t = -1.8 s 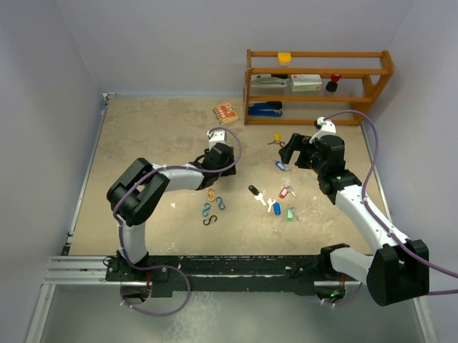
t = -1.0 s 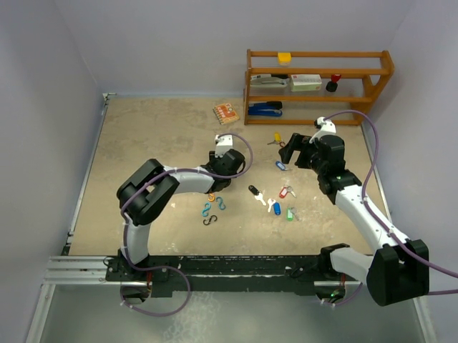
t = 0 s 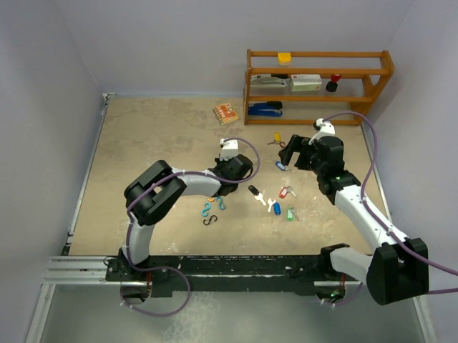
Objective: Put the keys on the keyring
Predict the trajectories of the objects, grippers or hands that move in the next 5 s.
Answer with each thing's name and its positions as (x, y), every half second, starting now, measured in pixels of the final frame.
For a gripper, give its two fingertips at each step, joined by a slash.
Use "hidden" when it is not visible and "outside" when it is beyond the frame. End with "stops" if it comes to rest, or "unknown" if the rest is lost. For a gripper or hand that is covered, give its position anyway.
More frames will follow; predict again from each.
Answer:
robot's right gripper: (280, 152)/(302, 155) (279, 162)/(301, 164) (279, 169)/(299, 171) (280, 174)/(297, 175) (265, 185)/(280, 182) (269, 197)/(280, 195) (271, 205)/(279, 202) (271, 202)/(278, 200) (272, 201)/(276, 200) (274, 200)/(275, 200) (274, 191)/(274, 191)

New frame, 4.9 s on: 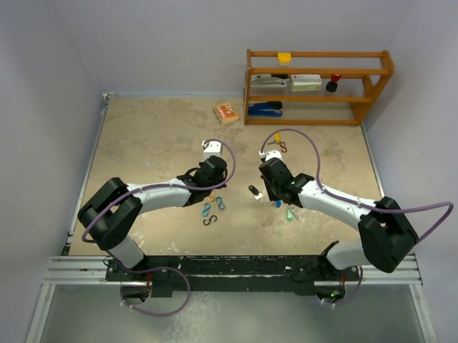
orange S-shaped carabiner: hidden (231, 174) (236, 172) (239, 170) (240, 170) (240, 169) (240, 169) (242, 169) (244, 170) (246, 171) (245, 158)
key with blue tag: (276, 202) (261, 190) (248, 183) (244, 178) (243, 176) (244, 174) (244, 174) (246, 174) (248, 174) (250, 172) (247, 160)
robot's left gripper: (220, 176)/(221, 176) (226, 176)/(227, 176) (235, 173)/(237, 173) (239, 173)/(240, 173) (239, 172)/(240, 172) (238, 171)/(239, 171) (239, 170)/(240, 171) (239, 172)/(240, 172) (233, 171)/(245, 173) (212, 165)/(225, 163) (196, 175)/(213, 171)
robot's right gripper: (274, 191)/(274, 191) (259, 181)/(259, 181) (244, 176)/(244, 176) (240, 172)/(240, 172) (241, 168)/(241, 168) (242, 168)/(242, 168) (243, 166)/(243, 166) (245, 165)/(245, 165) (247, 163)/(247, 163) (248, 162)/(248, 162) (250, 158)/(250, 158)

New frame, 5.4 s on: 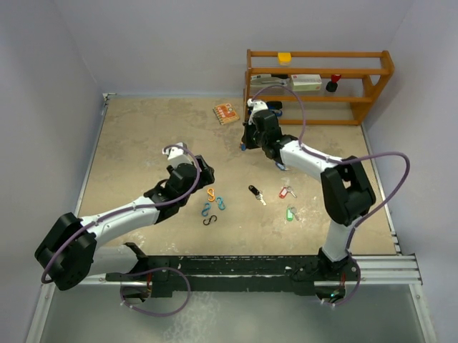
orange S-shaped carabiner: (243, 142) hidden (255, 141) stops
robot's left gripper: (194, 175)/(212, 169) (191, 181)/(209, 176) (191, 187)/(208, 183) (199, 190)/(216, 188) (202, 191)/(219, 190) (203, 193)/(218, 192) (207, 193)/(215, 192) (208, 193)/(210, 193) (200, 175)/(202, 175) (198, 179)/(199, 178) (192, 180)/(194, 180)
robot's right gripper: (243, 139)/(243, 139) (241, 132)/(249, 132) (252, 141)/(267, 140) (265, 155)/(281, 154) (268, 161)/(285, 160) (269, 166)/(285, 164) (271, 169)/(287, 167) (269, 181)/(285, 178) (267, 196)/(282, 192) (266, 199)/(282, 194) (256, 196)/(271, 191)

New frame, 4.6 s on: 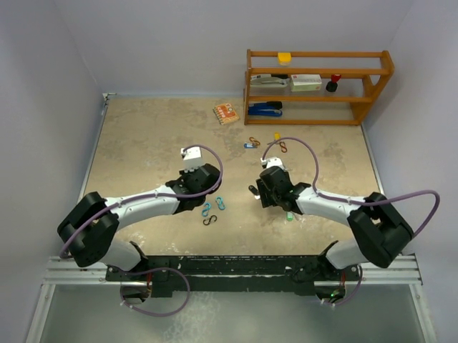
key with black tag: (257, 194) (249, 194) (239, 193) hidden hidden hidden (240, 192) (240, 192) (240, 192) (238, 192) (232, 191)
robot's left gripper: (197, 179)/(198, 179) (191, 180)/(192, 180) (188, 181)/(189, 181) stops
robot's right gripper: (265, 199)/(281, 194) (252, 194)/(267, 188) (240, 191)/(255, 185) (233, 193)/(248, 186) (222, 189)/(236, 183) (228, 191)/(243, 185) (237, 183)/(252, 179) (248, 180)/(263, 177) (249, 185)/(264, 181) (244, 191)/(259, 187) (234, 185)/(249, 181)

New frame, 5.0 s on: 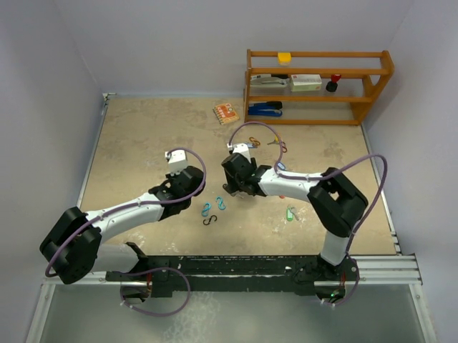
orange S-shaped carabiner: hidden hidden hidden hidden (211, 171) (224, 164) (229, 163) (231, 162) stops
robot's left gripper: (187, 181)/(188, 181) (193, 181)/(200, 180) (200, 178)/(201, 178) (201, 177)/(202, 176) (203, 174)/(204, 173) (217, 163)/(223, 159) (222, 163)/(227, 158) (224, 164)/(229, 159) (224, 163)/(229, 158) (227, 162)/(232, 157) (228, 162)/(232, 158)
robot's right gripper: (234, 184)/(250, 180) (235, 178)/(251, 174) (230, 179)/(245, 175) (229, 181)/(244, 177) (229, 183)/(243, 179) (227, 184)/(240, 179) (231, 172)/(243, 171) (226, 173)/(237, 173) (224, 167)/(234, 168) (226, 164)/(232, 165) (229, 164)/(231, 164)

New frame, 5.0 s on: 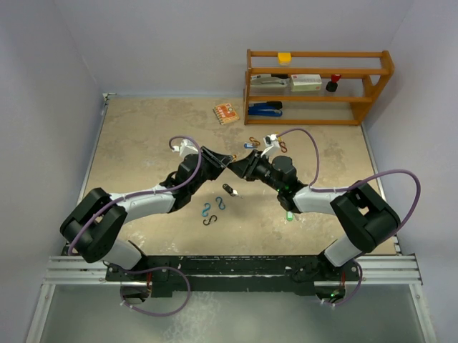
orange S-shaped carabiner: (233, 161) (238, 161) (241, 161) hidden hidden hidden (226, 167) (226, 167) hidden hidden hidden
robot's left gripper: (228, 162)/(232, 158) (228, 163)/(232, 159) (215, 169)/(219, 165) (202, 170)/(207, 166) (195, 173)/(201, 169) (195, 173)/(201, 170) (192, 171)/(197, 168) (197, 171)/(203, 168) (219, 169)/(228, 167) (217, 169)/(233, 167) (220, 168)/(233, 167)
robot's right gripper: (229, 164)/(231, 164) (231, 165)/(233, 165) (237, 165)/(240, 166) (233, 163)/(237, 164) (238, 168)/(242, 168) (233, 168)/(238, 168) (217, 167)/(228, 166) (233, 155)/(250, 156) (260, 149)/(280, 150) (264, 151)/(284, 153) (265, 151)/(285, 152)

